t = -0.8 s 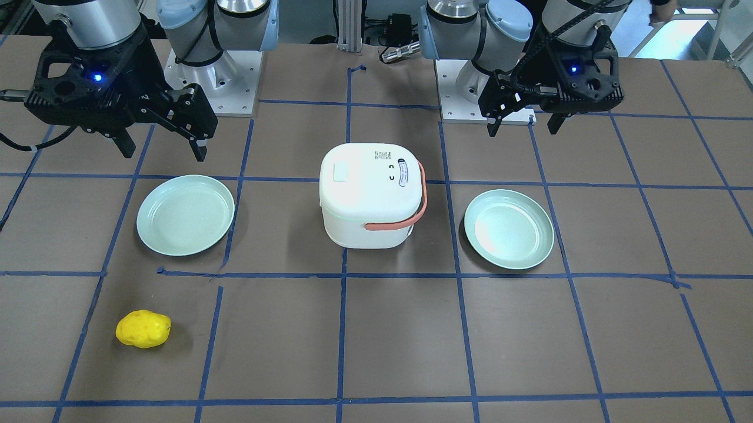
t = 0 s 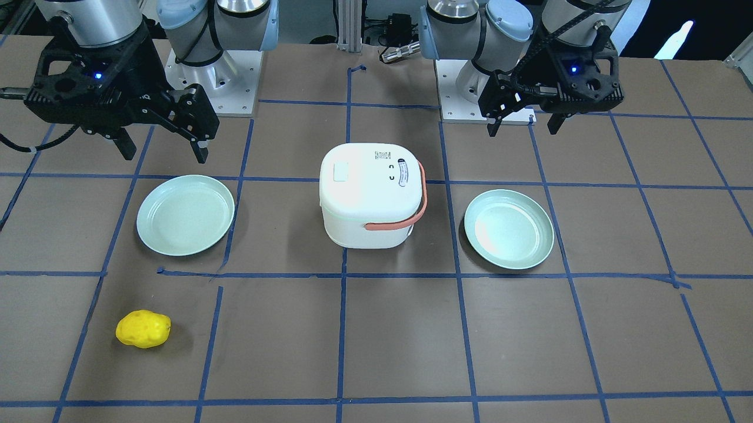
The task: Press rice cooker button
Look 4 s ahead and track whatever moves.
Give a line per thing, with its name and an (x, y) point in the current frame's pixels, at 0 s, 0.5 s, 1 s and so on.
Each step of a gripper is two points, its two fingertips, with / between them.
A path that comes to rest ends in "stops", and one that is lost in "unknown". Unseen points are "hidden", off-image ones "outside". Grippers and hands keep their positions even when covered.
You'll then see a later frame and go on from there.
white rice cooker lid: (371, 179) (371, 179) (371, 179) (371, 179) (371, 179) (370, 178) (369, 177) (383, 165) (412, 148)
robot's right gripper: (201, 160)/(135, 155) (243, 162)/(186, 157) (308, 157)/(273, 156) (325, 162)/(323, 162) (336, 170)/(336, 170) (338, 176)/(338, 176) (339, 174)/(334, 174) (332, 164)/(291, 163) (264, 160)/(201, 159)

